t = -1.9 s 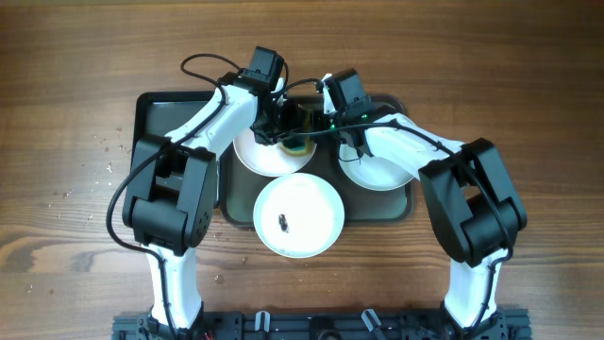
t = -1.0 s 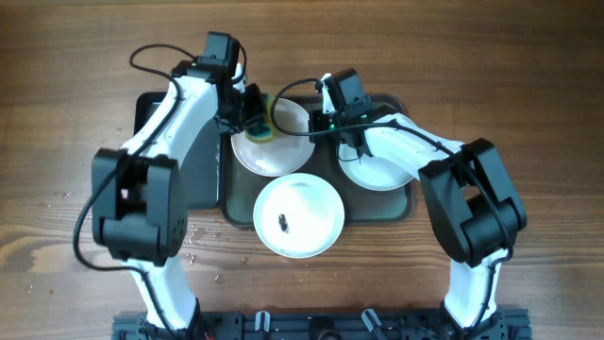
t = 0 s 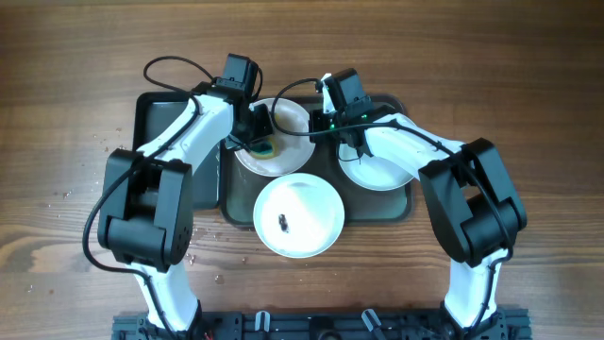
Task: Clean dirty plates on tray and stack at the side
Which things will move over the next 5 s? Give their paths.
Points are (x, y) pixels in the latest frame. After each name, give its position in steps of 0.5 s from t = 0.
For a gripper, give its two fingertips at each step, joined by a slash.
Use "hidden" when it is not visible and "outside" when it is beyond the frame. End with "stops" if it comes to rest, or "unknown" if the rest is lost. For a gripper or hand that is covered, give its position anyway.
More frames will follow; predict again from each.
green and yellow sponge: (262, 137) (288, 134) (258, 121) (200, 121) (192, 149) (187, 159) stops
pinkish white plate: (275, 137) (275, 137) (274, 137) (274, 137) (274, 137) (274, 137) (274, 137) (273, 127) (271, 114) (270, 102) (222, 92)
robot's left gripper: (263, 138)/(263, 138) (288, 136)/(288, 136) (269, 116)/(269, 116) (182, 122)/(183, 122) (186, 161)/(187, 161) (167, 163)/(199, 152) (115, 96)/(167, 76) stops
robot's right gripper: (311, 126)/(311, 126) (311, 126)/(311, 126) (311, 126)/(312, 126) (310, 126)/(312, 126) (310, 125)/(312, 125) (304, 126)/(318, 125) (308, 127)/(320, 127) (308, 130)/(314, 130) (318, 130)/(318, 130) (312, 102)/(312, 102) (263, 81)/(263, 81)

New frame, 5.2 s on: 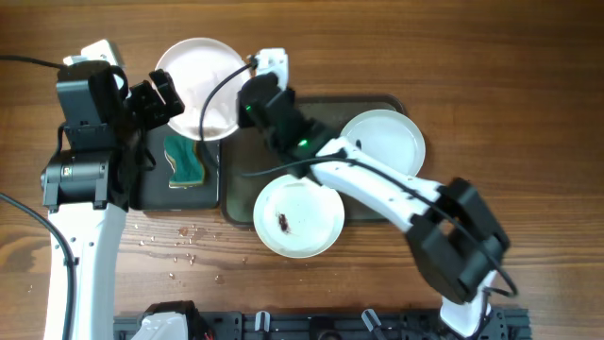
pinkish white plate: (203, 89) (192, 82) (182, 73) (177, 65) (176, 61) (183, 72) (188, 93) (230, 98) (336, 76) (421, 80) (456, 116)
robot's right gripper: (248, 83)/(248, 83) (235, 70)/(235, 69) (219, 52)/(219, 51) (214, 43)/(214, 42) (213, 38)/(213, 37) (214, 39)/(215, 39) (235, 83)/(236, 82) (244, 90)/(244, 90) (365, 60)/(365, 60) (475, 99)/(475, 99) (491, 140)/(492, 140)

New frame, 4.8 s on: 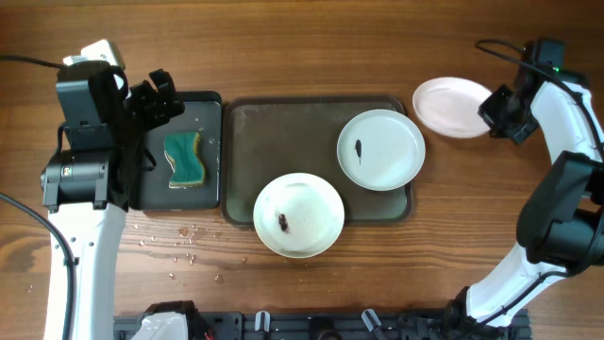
pinkish white plate: (455, 108) (459, 128) stops
pale plate with dark streak: (381, 150) (378, 152) (378, 152) (378, 152) (376, 152) (351, 118) (313, 118) (308, 120) stops
robot's right gripper: (492, 127)/(493, 127) (495, 142)/(507, 149) (457, 135)/(477, 146) (409, 146)/(426, 151) (411, 152)/(420, 153) (390, 126)/(391, 126) (354, 120)/(354, 120) (347, 121)/(348, 121) (349, 105)/(361, 105) (351, 110)/(366, 108) (346, 112)/(355, 110)

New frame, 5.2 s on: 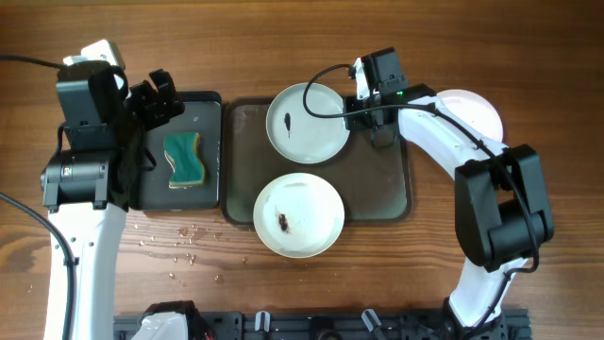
robot's left gripper: (116, 97)/(167, 78) (116, 97)/(167, 78) (116, 97)/(167, 78) (116, 97)/(167, 78) (110, 88)/(163, 67) (146, 122)/(194, 105) (173, 150)/(207, 136) (174, 163)/(201, 153) (177, 166)/(202, 157) (180, 165)/(197, 158) (189, 163)/(190, 163)

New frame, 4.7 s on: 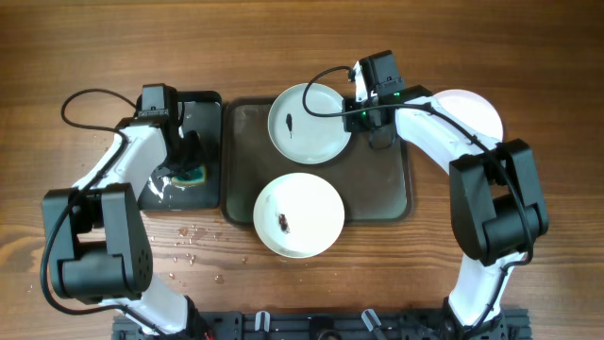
green and yellow sponge: (188, 161) (190, 146) (176, 114) (176, 114) (176, 114) (176, 114) (182, 131) (184, 135) (178, 106) (187, 74) (258, 104)
pale plate with dark streak: (310, 124) (310, 124) (310, 124) (310, 124) (310, 124) (310, 124) (310, 124) (308, 128) (303, 134) (296, 135) (288, 139)
robot's left gripper: (184, 166)/(195, 162) (185, 149)/(185, 149) (173, 118)/(173, 118) (173, 118)/(173, 118) (173, 118)/(173, 118) (173, 118)/(173, 118) (178, 130)/(178, 130) (183, 147)/(183, 147) (176, 111)/(176, 111) (180, 73)/(181, 73) (263, 110)/(263, 110)
robot's right gripper: (349, 117)/(350, 117) (349, 117)/(350, 117) (349, 117)/(350, 117) (349, 117)/(349, 117) (349, 117)/(349, 117) (349, 117)/(350, 117) (350, 117)/(350, 117) (349, 123)/(350, 123) (344, 127)/(345, 127) (335, 130)/(336, 130) (327, 133)/(328, 133)

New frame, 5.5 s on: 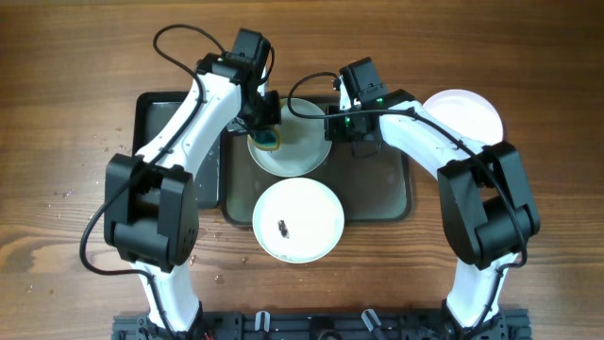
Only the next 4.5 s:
green and yellow sponge: (268, 125) (272, 130) (272, 129) (273, 131) (275, 133) (301, 130) (286, 108) (285, 109) (291, 116) (296, 124)
robot's left gripper: (269, 128)/(269, 128) (274, 134)/(274, 134) (273, 132)/(273, 132) (273, 136)/(273, 136) (281, 138)/(281, 138) (308, 139)/(308, 139) (286, 103)/(286, 103) (275, 120)/(275, 120) (281, 126)/(281, 126) (303, 128)/(304, 128)

